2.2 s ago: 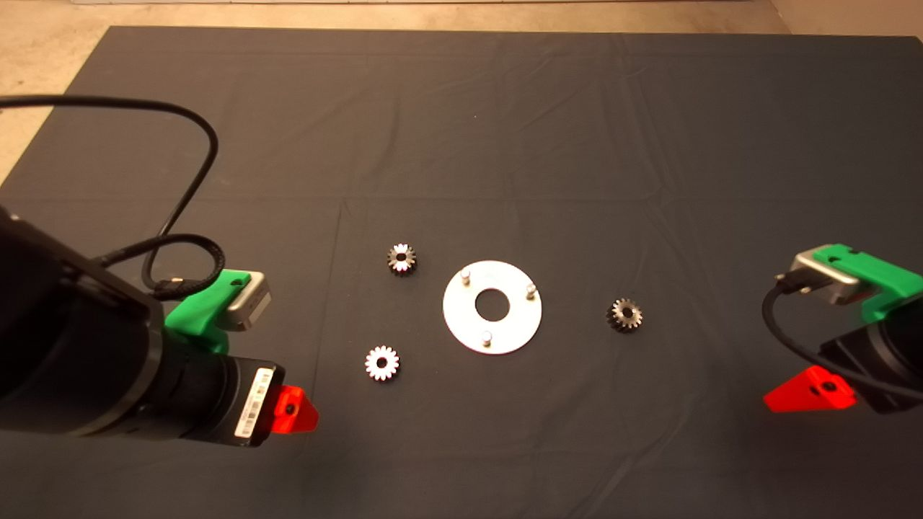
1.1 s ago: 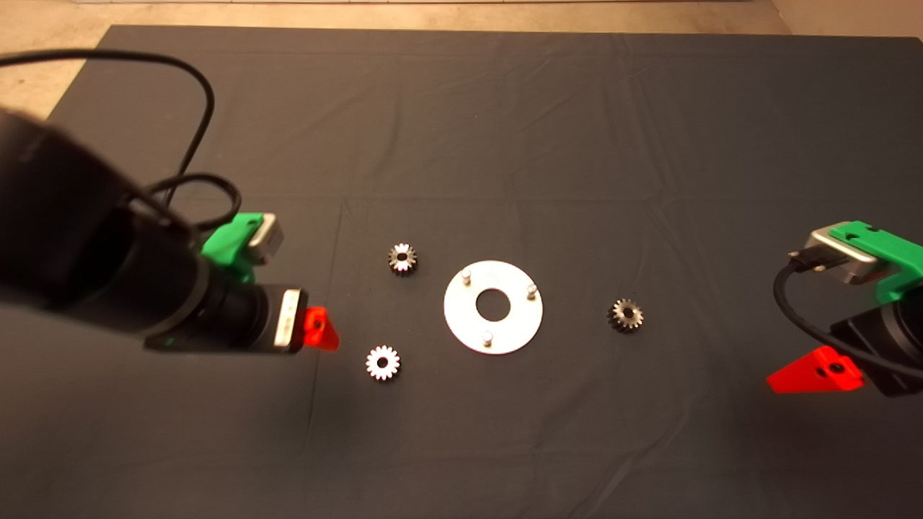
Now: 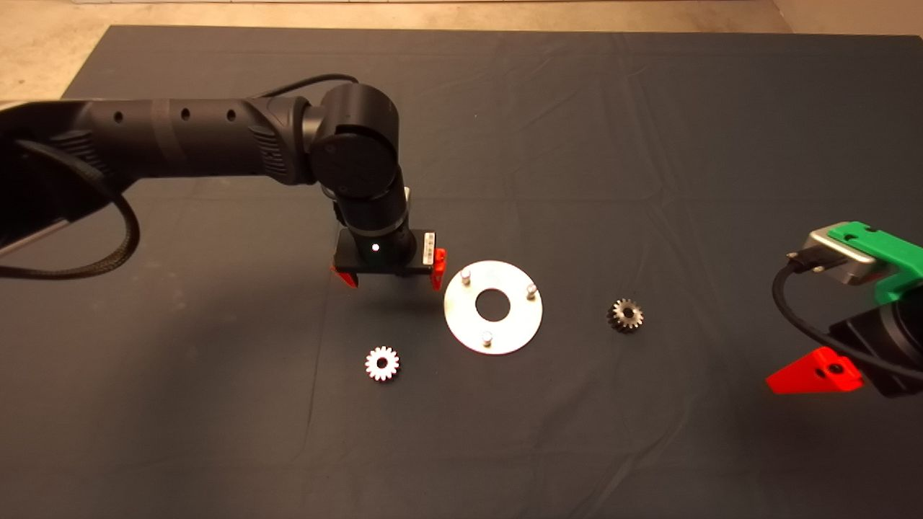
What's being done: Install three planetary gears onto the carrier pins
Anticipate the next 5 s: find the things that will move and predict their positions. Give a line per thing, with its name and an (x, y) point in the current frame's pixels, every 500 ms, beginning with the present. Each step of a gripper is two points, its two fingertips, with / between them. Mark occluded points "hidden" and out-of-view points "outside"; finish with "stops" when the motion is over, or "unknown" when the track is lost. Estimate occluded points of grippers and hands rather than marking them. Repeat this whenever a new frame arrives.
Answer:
robot's left gripper: (365, 287)/(433, 285) (361, 275)/(427, 275) (367, 284)/(431, 284) (370, 279)/(433, 279) (367, 267)/(427, 268) (373, 266)/(427, 267) (376, 265)/(422, 265) (381, 264)/(422, 264) (387, 261)/(423, 261) stops

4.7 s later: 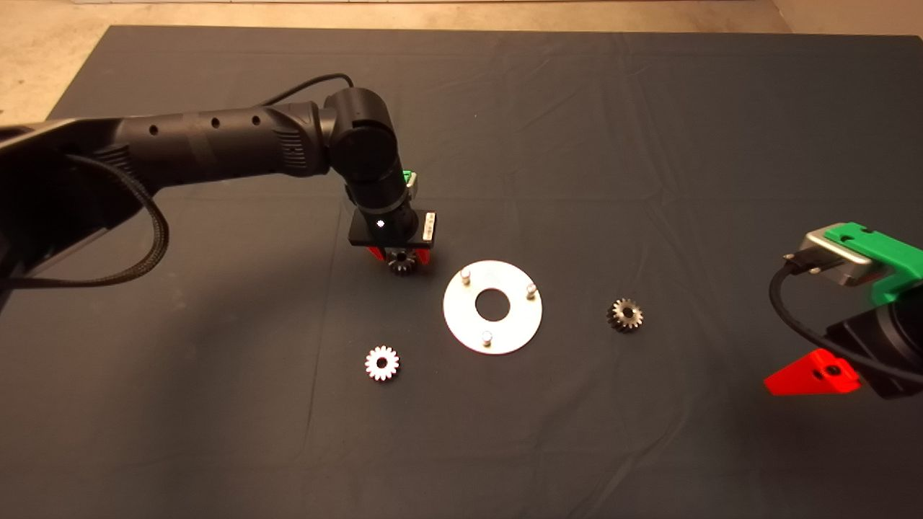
small metal gear: (402, 259) (402, 259) (402, 259) (402, 260) (401, 262) (401, 268) (412, 267) (430, 267) (447, 266) (456, 263) (457, 261)
robot's left gripper: (391, 260)/(423, 260) (392, 267)/(424, 267) (394, 266)/(420, 267) (395, 266)/(418, 267) (396, 267)/(417, 268) (393, 280)/(414, 282) (404, 275)/(426, 277) (421, 271)/(444, 273) (440, 267)/(463, 270) (447, 268)/(470, 271) (448, 265)/(470, 268)

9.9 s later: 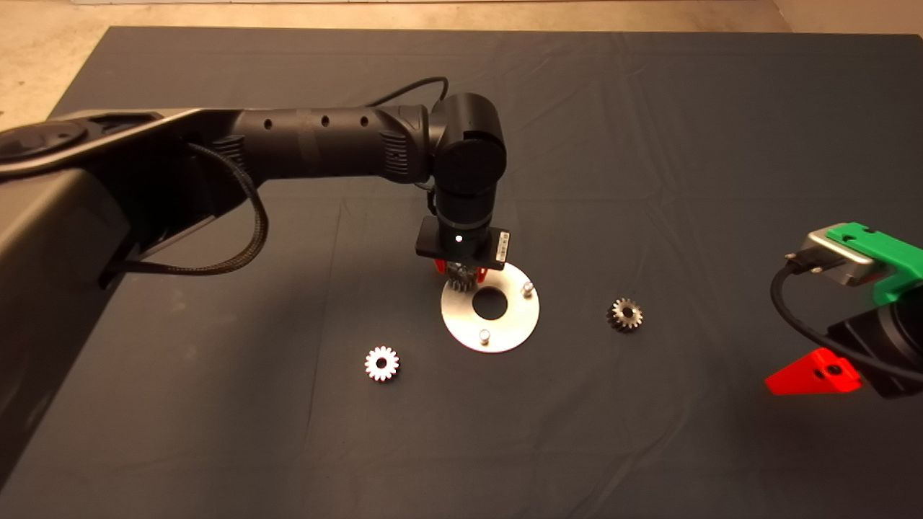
robot's left gripper: (450, 275)/(478, 279) (452, 277)/(490, 284) (413, 284)/(461, 289) (368, 308)/(429, 305) (350, 334)/(416, 329) (334, 372)/(403, 364) (342, 387)/(410, 380) (350, 392)/(417, 387) (361, 392)/(424, 390) (370, 386)/(432, 386) (373, 384)/(433, 384)

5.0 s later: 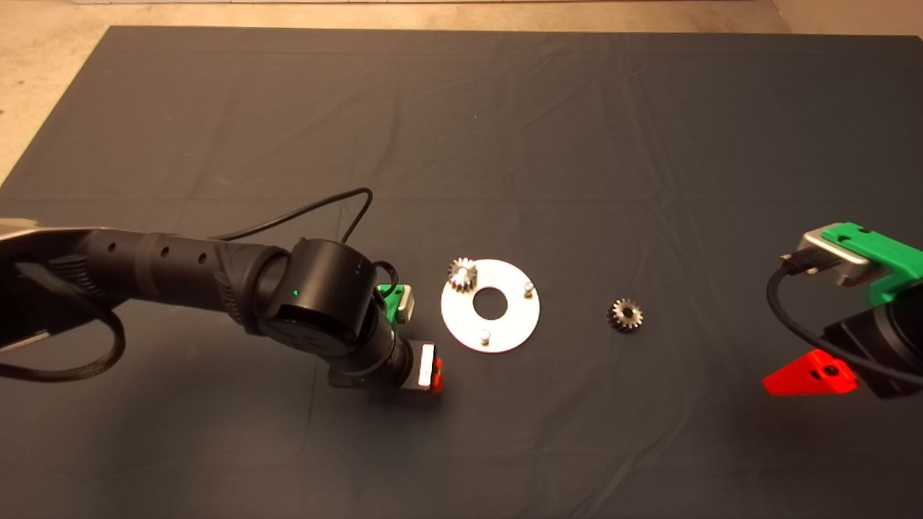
robot's left gripper: (373, 384)/(433, 384) (372, 381)/(432, 381) (370, 378)/(429, 379) (368, 374)/(427, 375) (367, 368)/(422, 369) (368, 367)/(416, 368) (360, 366)/(401, 366) (359, 366)/(400, 366) (360, 367)/(400, 367) (370, 369)/(404, 369) (372, 371)/(402, 372)

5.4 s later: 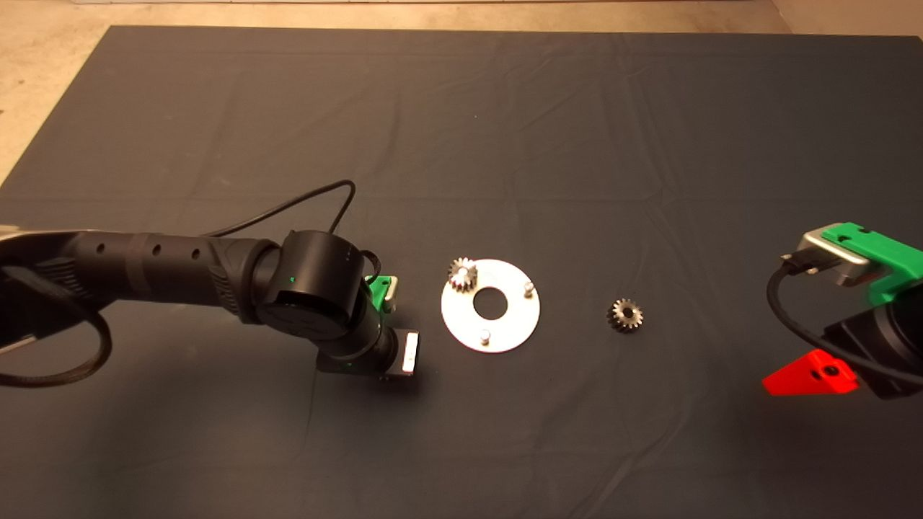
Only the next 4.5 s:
small metal gear: (381, 363) (381, 363) (388, 360) (409, 354) (437, 353) (457, 357) (476, 347) (485, 339) stops
robot's left gripper: (375, 371)/(400, 372) (376, 371)/(399, 371) (379, 372)/(401, 372) (401, 357)/(424, 359) (433, 358)/(457, 363) (455, 357)/(479, 364) (471, 345)/(495, 350) (477, 338)/(500, 340) stops

